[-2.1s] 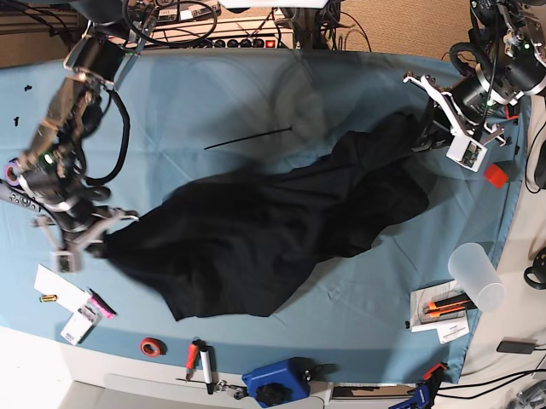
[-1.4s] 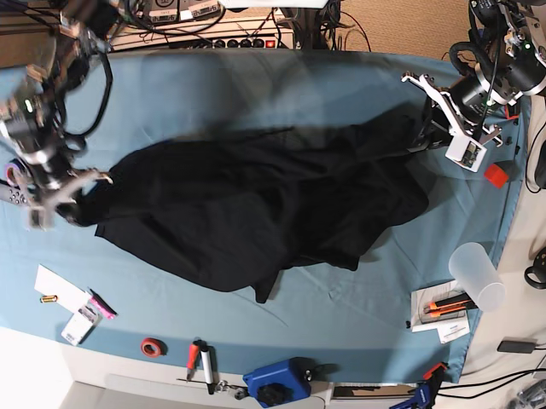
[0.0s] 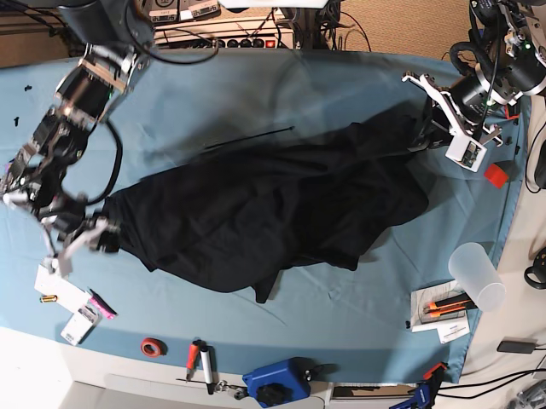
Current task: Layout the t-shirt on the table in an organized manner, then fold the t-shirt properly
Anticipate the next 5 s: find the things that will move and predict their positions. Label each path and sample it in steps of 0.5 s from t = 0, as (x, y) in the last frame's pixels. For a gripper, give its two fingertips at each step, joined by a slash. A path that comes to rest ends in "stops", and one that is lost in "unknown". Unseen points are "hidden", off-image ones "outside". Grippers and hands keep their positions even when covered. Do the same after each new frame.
black t-shirt: (269, 205) (269, 205) (271, 206) (273, 210) (268, 217) (250, 255) (223, 344) (234, 341) (249, 297) (264, 267) (286, 233)
robot's left gripper: (410, 149)/(409, 148) (410, 149)/(409, 148) (410, 149)/(409, 148) (410, 149)/(409, 148) (426, 211)/(424, 210) (376, 278)/(375, 278) outside outside (381, 283)/(380, 282) (405, 209)/(403, 209) (413, 127)/(412, 126)
robot's right gripper: (121, 241)/(110, 239) (121, 188)/(110, 187) (153, 187)/(142, 187) (147, 226)/(146, 226) (61, 268)/(61, 267) (78, 294)/(78, 293) outside outside (92, 307)/(92, 307) (116, 231)/(116, 231) (117, 176)/(117, 176)

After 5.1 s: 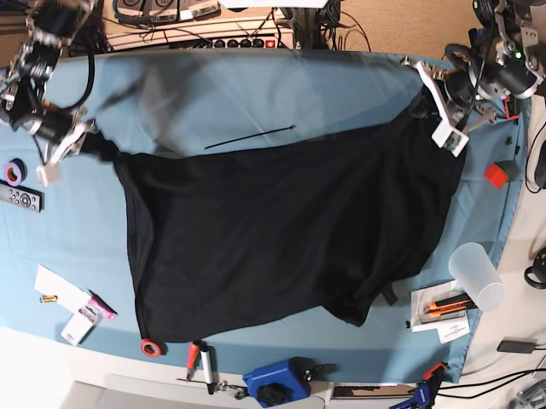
black t-shirt: (290, 226) (282, 207) (274, 188) (270, 176) (272, 174) (273, 174) (273, 174) (273, 174) (281, 188) (286, 206) (286, 211)
black zip tie: (251, 136) hidden hidden hidden hidden hidden hidden hidden (247, 101) (251, 103) (253, 105)
robot's left gripper: (411, 115)/(410, 114) (412, 104)/(410, 103) (413, 71)/(411, 70) (420, 74)/(401, 64) (428, 143)/(407, 131) (425, 235)/(405, 225) (389, 300)/(372, 290) (367, 297)/(352, 285) (370, 304)/(368, 303) (420, 356)/(418, 356) (433, 361)/(412, 354)
robot's right gripper: (121, 155)/(121, 155) (90, 113)/(90, 113) (82, 84)/(81, 84) (84, 77)/(76, 78) (66, 128)/(58, 129) (111, 142)/(101, 145) (150, 141)/(139, 145) stops

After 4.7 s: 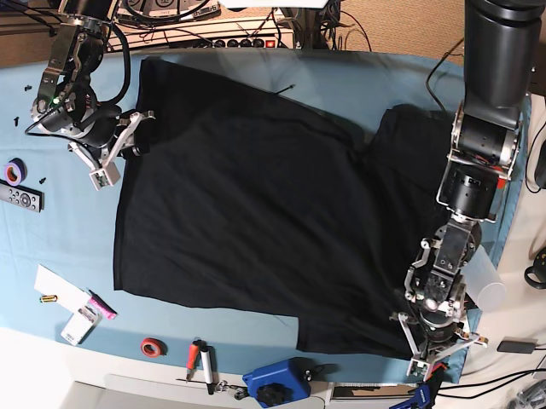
robot's left gripper: (433, 358)/(431, 357) (445, 349)/(424, 342) (457, 367)/(434, 358) (439, 331)/(421, 322) (455, 214)/(440, 201) (449, 126)/(435, 111) (435, 128)/(423, 114) (453, 139)/(442, 127) (435, 140)/(422, 128) (433, 123)/(433, 123) (429, 108)/(428, 108)
robot's right gripper: (150, 141)/(139, 145) (150, 143)/(139, 147) (149, 152)/(138, 156) (142, 155)/(131, 158) (88, 150)/(79, 150) (87, 139)/(78, 138) (100, 110)/(85, 109) (137, 104)/(124, 104) (173, 94)/(164, 95) (147, 101)/(147, 102) (113, 129)/(112, 129)

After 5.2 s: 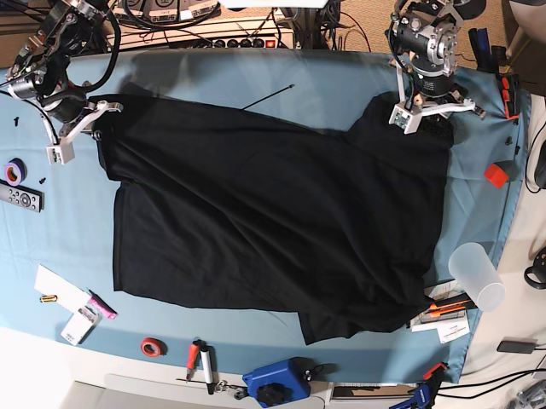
black t-shirt: (278, 215) (278, 215) (278, 215) (278, 215) (278, 215) (278, 214) (278, 214) (288, 204) (294, 193) stops
robot's left gripper: (437, 126)/(430, 121) (453, 156)/(435, 154) (468, 168)/(453, 173) (488, 144)/(474, 149) (468, 147)/(449, 151) (455, 134)/(438, 140) (433, 133)/(431, 134) (449, 106)/(448, 106) (446, 71)/(445, 71) stops
robot's right gripper: (114, 128)/(113, 128) (115, 128)/(114, 128) (115, 127)/(114, 127) (115, 127)/(114, 127) (115, 127)/(114, 127) (115, 127)/(114, 127) (115, 127)/(114, 127) (115, 129)/(115, 129) (120, 128)/(111, 130) (104, 114)/(95, 115) (115, 104)/(107, 104)

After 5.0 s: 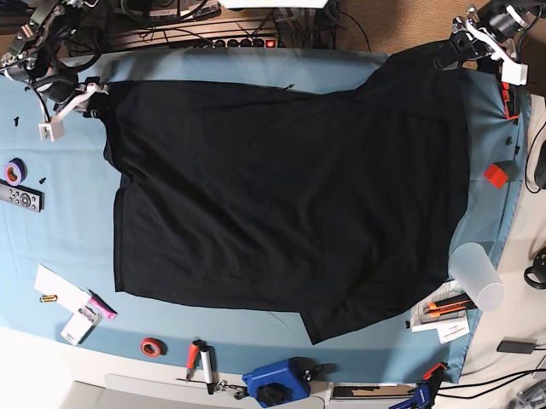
black t-shirt: (294, 193) (296, 193) (294, 183) (294, 192) (294, 208) (292, 222) (293, 226) stops
robot's left gripper: (445, 70)/(444, 70) (447, 71)/(445, 71) (475, 65)/(474, 65) (450, 86)/(449, 86) (441, 160)/(439, 159) (435, 210)/(433, 210) (443, 224)/(442, 223) (450, 238)/(430, 235) (489, 219)/(472, 218) (508, 181)/(492, 181) (509, 182)/(493, 182)
robot's right gripper: (115, 104)/(107, 104) (143, 98)/(142, 99) (112, 108)/(111, 109) (108, 121)/(107, 122) (115, 141)/(114, 141) (138, 174)/(138, 174) (123, 188)/(122, 188) (123, 207)/(117, 205) (70, 215)/(66, 212) (93, 156)/(88, 153) (128, 166)/(122, 164)

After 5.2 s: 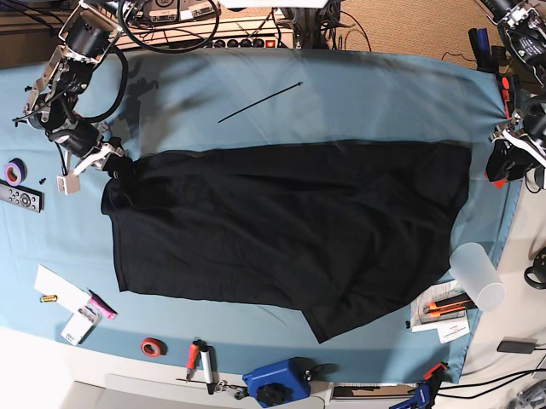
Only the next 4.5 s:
black t-shirt: (291, 227) (291, 227) (289, 226) (288, 226) (288, 226) (281, 222) (270, 207) (263, 195) stops
robot's left gripper: (509, 182)/(492, 182) (497, 175)/(481, 175) (449, 155)/(434, 152) (454, 174)/(433, 174) (463, 161)/(443, 163) (435, 161)/(434, 161) (434, 142)/(433, 142) (435, 125)/(434, 125) (432, 128)/(417, 127) (433, 140)/(417, 136)
robot's right gripper: (139, 167)/(133, 166) (137, 169)/(136, 169) (112, 158)/(111, 158) (112, 155)/(111, 155) (112, 155)/(111, 154) (103, 155)/(102, 154) (88, 136)/(87, 135) (82, 115)/(82, 114) (78, 121)/(75, 118) (46, 127)/(44, 124)

